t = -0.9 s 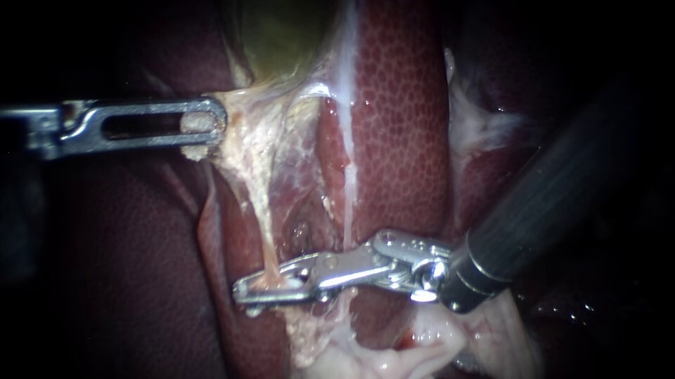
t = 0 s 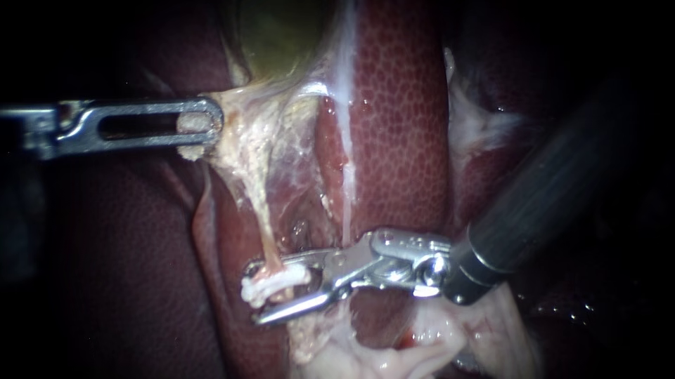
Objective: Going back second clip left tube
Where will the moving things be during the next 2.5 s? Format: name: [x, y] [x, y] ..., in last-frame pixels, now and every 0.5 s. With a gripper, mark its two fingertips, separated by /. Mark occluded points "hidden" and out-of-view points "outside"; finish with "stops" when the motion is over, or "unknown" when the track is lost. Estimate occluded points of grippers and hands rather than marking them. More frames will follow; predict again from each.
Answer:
white surgical clip: [274, 283] [272, 281] [273, 282] [278, 282] [297, 281] [308, 280]
yellowish tissue tube: [264, 225] [263, 223] [264, 224] [270, 224] [294, 226] [308, 226]
left gripper: [223, 117]/[219, 133] [218, 117]/[215, 133] [219, 117]/[216, 132] [231, 117]/[227, 133] [270, 124]/[266, 141] [294, 128]/[290, 146]
right gripper: [247, 270]/[255, 320] [292, 233]/[301, 290] [363, 203]/[371, 263] [407, 193]/[415, 256] stops

